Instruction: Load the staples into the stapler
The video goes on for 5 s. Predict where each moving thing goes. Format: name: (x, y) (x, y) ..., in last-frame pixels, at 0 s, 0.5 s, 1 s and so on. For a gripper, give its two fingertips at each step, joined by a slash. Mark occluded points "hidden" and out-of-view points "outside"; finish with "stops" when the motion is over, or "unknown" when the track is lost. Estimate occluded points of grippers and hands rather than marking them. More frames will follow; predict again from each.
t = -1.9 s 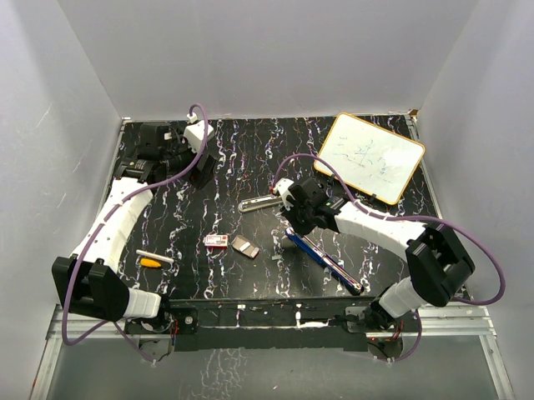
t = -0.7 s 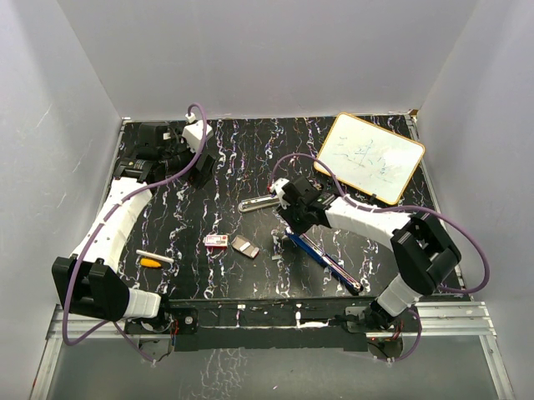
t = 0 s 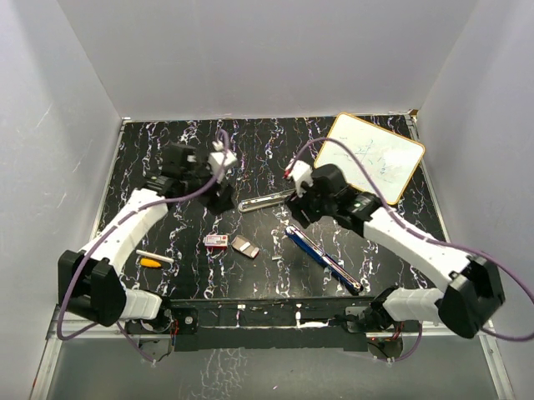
small staple strip: (276, 258) (276, 258) hidden hidden hidden hidden hidden (273, 158) stops
robot's left gripper: (223, 190)/(236, 207) (267, 244)/(272, 262) (271, 252)/(274, 265) (274, 253)/(276, 261) (275, 256)/(276, 260) (273, 223)/(275, 226) (265, 166)/(266, 169) (272, 162)/(272, 163) stops
robot's right gripper: (294, 214)/(307, 201) (338, 187)/(355, 180) (339, 191)/(356, 184) (338, 193)/(355, 186) (338, 193)/(355, 186) (329, 182)/(345, 172) (307, 158)/(315, 145) (280, 162)/(283, 150) (275, 157)/(276, 149) stops

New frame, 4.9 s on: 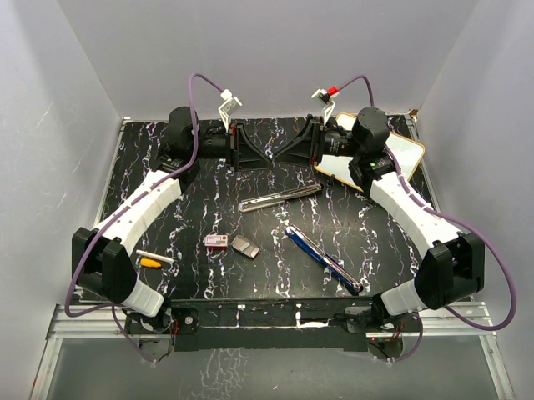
robot's left gripper: (274, 164)/(274, 165) (274, 164)/(274, 165) (267, 165)/(272, 176) (228, 154)/(249, 172) (211, 156)/(235, 175) (209, 155)/(233, 173) stops
robot's right gripper: (273, 156)/(274, 152) (273, 155)/(273, 153) (283, 159)/(285, 157) (308, 209)/(310, 206) (303, 233)/(306, 229) stops

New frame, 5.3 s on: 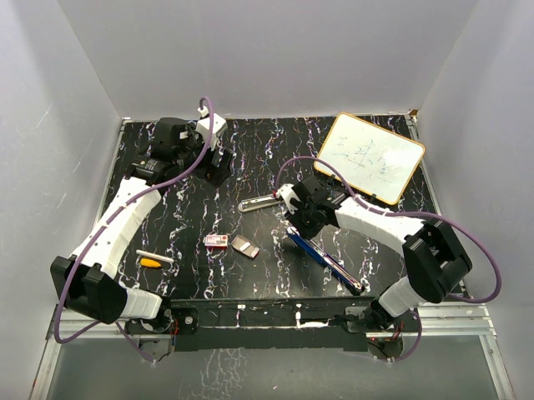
robot's left gripper: (207, 155)/(232, 172) (207, 154)/(231, 172) (207, 154)/(231, 172) (207, 154)/(231, 172) (208, 154)/(232, 172) (208, 154)/(232, 172) (208, 155)/(232, 173) (209, 160)/(232, 178) (218, 199)/(231, 221) (236, 228)/(244, 242) (241, 242)/(247, 250)
robot's right gripper: (303, 236)/(306, 232) (304, 238)/(308, 233) (304, 239)/(308, 234) (301, 234)/(307, 227) (302, 235)/(308, 228) (303, 236)/(309, 229) (305, 237)/(311, 230) (305, 232)/(311, 223) (288, 228)/(296, 209) (295, 209)/(307, 193) (315, 201)/(331, 188)

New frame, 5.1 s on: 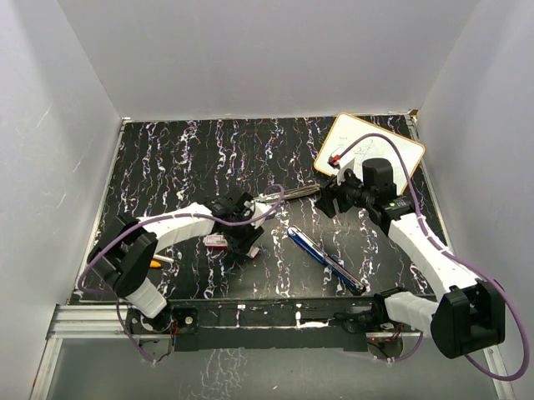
robot's left gripper: (242, 243)/(248, 251) (244, 245)/(246, 248) (253, 227)/(255, 231) (256, 230)/(259, 236) (256, 230)/(260, 237) (253, 225)/(258, 235) (247, 228)/(253, 240) (238, 231)/(245, 244) (241, 215)/(246, 229) (249, 216)/(248, 231) (245, 220)/(241, 234)

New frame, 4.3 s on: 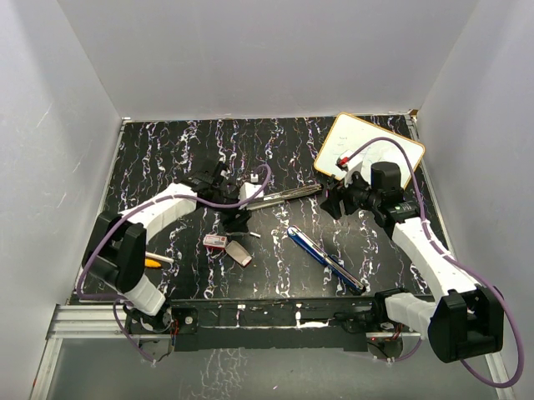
small staple strip: (255, 235) (255, 235) (255, 235) (255, 235) hidden hidden (255, 183) stops
robot's left gripper: (247, 216)/(248, 230) (247, 217)/(244, 232) (248, 222)/(243, 236) (257, 227)/(253, 239) (256, 231)/(255, 234) (252, 195)/(253, 197) (253, 182)/(254, 183) (255, 186)/(255, 187) stops
robot's right gripper: (321, 204)/(336, 192) (323, 204)/(339, 192) (323, 207)/(339, 195) (325, 206)/(341, 195) (325, 206)/(341, 195) (321, 207)/(335, 196) (284, 200)/(291, 187) (267, 189)/(273, 178) (261, 188)/(266, 179) (260, 185)/(264, 178) (257, 182)/(259, 178)

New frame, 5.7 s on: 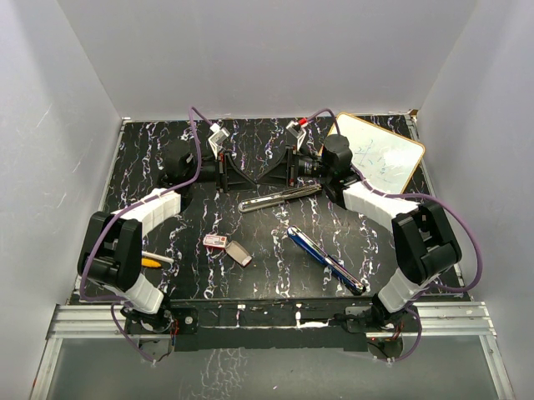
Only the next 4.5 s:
silver and black stapler: (280, 198) (280, 198) (280, 198) (280, 198) (280, 198) (280, 198) (281, 208) (289, 216) (302, 221) (315, 225)
robot's left gripper: (258, 186)/(258, 187) (258, 186)/(258, 187) (258, 186)/(258, 187) (257, 186)/(257, 193) (243, 166)/(252, 178) (253, 195)/(257, 210) (255, 201)/(253, 208) (275, 203)/(271, 210) (301, 202)/(292, 213) (273, 191)/(265, 211)
robot's right gripper: (257, 179)/(258, 177) (257, 179)/(258, 177) (257, 179)/(258, 178) (258, 179)/(258, 178) (305, 169)/(307, 167) (333, 182)/(335, 180) (335, 186)/(338, 184) (342, 186)/(345, 184) (348, 186)/(352, 185) (348, 184)/(352, 182)

